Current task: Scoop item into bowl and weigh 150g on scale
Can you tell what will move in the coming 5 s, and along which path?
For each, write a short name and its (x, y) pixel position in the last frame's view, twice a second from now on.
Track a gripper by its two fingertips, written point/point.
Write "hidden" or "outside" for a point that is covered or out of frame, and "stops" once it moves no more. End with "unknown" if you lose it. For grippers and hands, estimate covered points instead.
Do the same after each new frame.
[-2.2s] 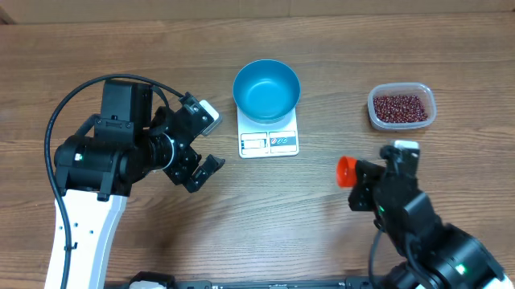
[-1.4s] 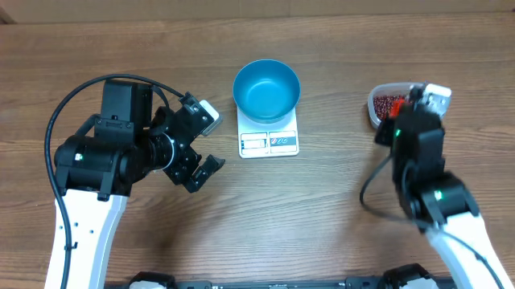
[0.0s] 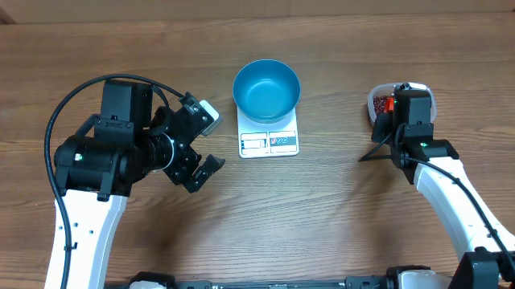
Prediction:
orange measuring scoop: (394, 104) (398, 101) hidden hidden hidden (410, 104) (415, 106) (415, 101) hidden hidden hidden
robot's right gripper: (391, 119)/(393, 120) (394, 116)/(394, 116) (405, 112)/(405, 112) (413, 117)/(413, 117) (406, 119)/(406, 119) (401, 122)/(401, 122) (409, 125)/(409, 125) (416, 117)/(416, 117) (410, 111)/(410, 111) (412, 121)/(412, 121) (402, 121)/(402, 121)

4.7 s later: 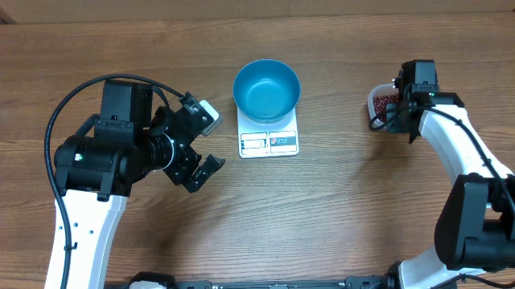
orange measuring scoop: hidden (413, 105) (410, 110) (402, 109) (401, 109) (405, 108) (409, 107) (406, 104) (394, 97) (363, 92) (318, 85)
robot's right gripper: (405, 121)/(405, 121) (401, 123)/(401, 123) (401, 126)/(401, 126) (392, 122)/(392, 122) (390, 123)/(390, 123) (401, 123)/(401, 123) (409, 121)/(409, 121) (405, 117)/(405, 117) (400, 111)/(400, 111) (368, 108)/(368, 108) (326, 103)/(326, 103)

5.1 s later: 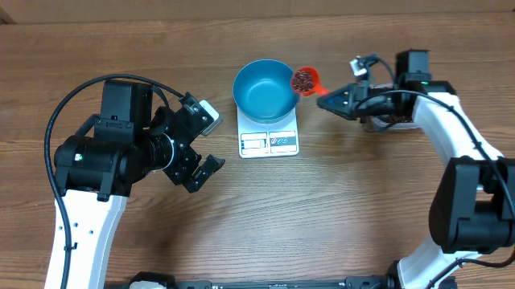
orange measuring scoop: (309, 83) (280, 85) (270, 87) (273, 89) hidden hidden hidden hidden (362, 79) (387, 91) hidden
robot's right gripper: (317, 102)/(317, 102) (288, 104)/(288, 104) (278, 106)/(278, 106) (281, 106)/(281, 106) (287, 108)/(287, 108) (285, 108)/(285, 108) (290, 103)/(290, 103) (299, 93)/(299, 93) (358, 101)/(358, 101) (394, 119)/(394, 119) (410, 125)/(410, 125)

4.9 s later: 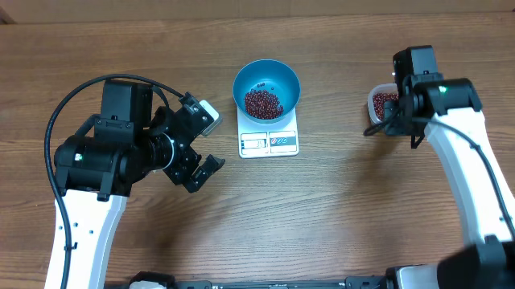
orange measuring scoop: hidden hidden hidden hidden hidden (393, 101) (393, 104) (396, 105) (399, 105) (410, 105) (412, 100)
robot's right gripper: (408, 123)/(408, 123) (413, 123)/(413, 123) (408, 115)/(408, 115) (413, 116)/(413, 116) (398, 118)/(398, 118) (386, 119)/(386, 119) (389, 118)/(389, 118) (389, 120)/(389, 120) (398, 118)/(398, 118) (414, 118)/(414, 118) (417, 117)/(417, 117)

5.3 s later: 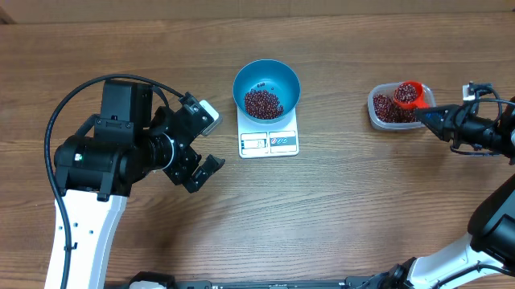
orange measuring scoop: (411, 97) (398, 92) (336, 94) (295, 85) (281, 86) (279, 85) (279, 85) (284, 83) (279, 86) (278, 81) (282, 72)
robot's right gripper: (416, 113)/(416, 113) (401, 108)/(401, 108) (344, 111)/(344, 111) (303, 99)/(303, 99) (291, 101)/(291, 101) (285, 104)/(285, 104) (286, 96)/(286, 96) (292, 99)/(292, 99) (286, 104)/(286, 104) (289, 98)/(289, 98) (293, 91)/(293, 91)

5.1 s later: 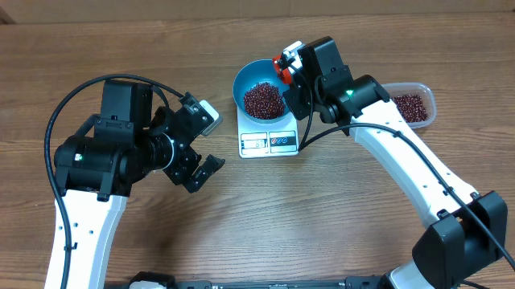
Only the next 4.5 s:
orange measuring scoop: (283, 70) (282, 71) (279, 73) (276, 75) (345, 73) (397, 71) hidden hidden hidden hidden
robot's right gripper: (295, 91)/(295, 91) (294, 92)/(294, 92) (294, 93)/(294, 93) (291, 96)/(291, 96) (344, 99)/(344, 99) (413, 107)/(413, 107) (411, 119)/(411, 119) (419, 113)/(419, 113) (420, 116)/(420, 116) (406, 122)/(406, 122)

